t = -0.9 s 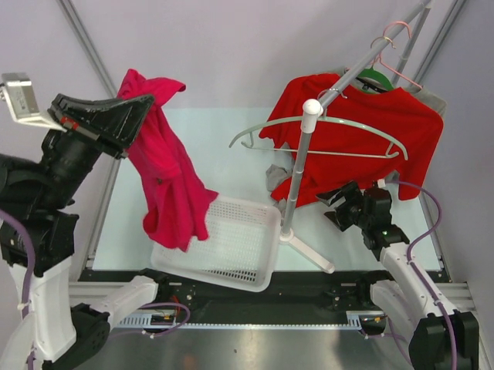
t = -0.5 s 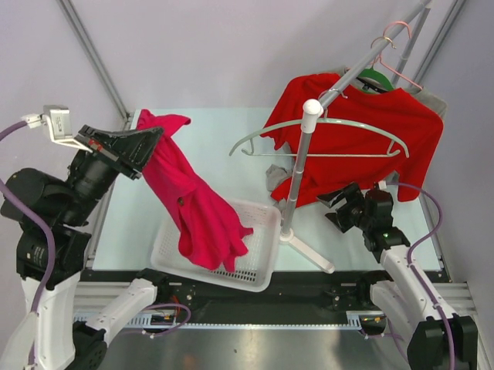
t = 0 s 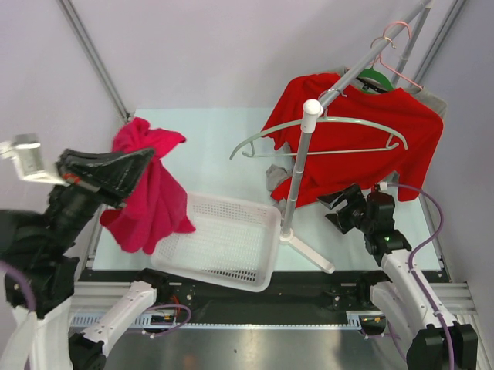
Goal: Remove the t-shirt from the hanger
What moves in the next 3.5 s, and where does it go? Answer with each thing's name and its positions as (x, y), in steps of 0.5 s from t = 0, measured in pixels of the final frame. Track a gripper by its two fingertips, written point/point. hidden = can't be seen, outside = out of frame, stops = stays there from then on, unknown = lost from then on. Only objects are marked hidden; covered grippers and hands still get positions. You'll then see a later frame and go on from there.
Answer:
magenta t-shirt: (147, 187) (198, 200) (213, 225) (215, 226) (214, 220) (214, 216) stops
white plastic basket: (217, 242) (217, 242) (217, 242) (215, 236) (214, 229) (212, 224) stops
robot's left gripper: (154, 143)/(154, 143) (185, 151)/(185, 151) (193, 208)/(193, 208) (206, 229)/(206, 229) (204, 202)/(204, 201) (191, 197)/(205, 179) (207, 202)/(227, 197) (224, 226)/(241, 230)
robot's right gripper: (319, 198)/(327, 214) (319, 201)/(327, 217) (320, 203)/(328, 218) (320, 205)/(329, 221) (319, 210)/(329, 226) (317, 212)/(329, 226) (315, 213)/(328, 227) (306, 221)/(322, 229)

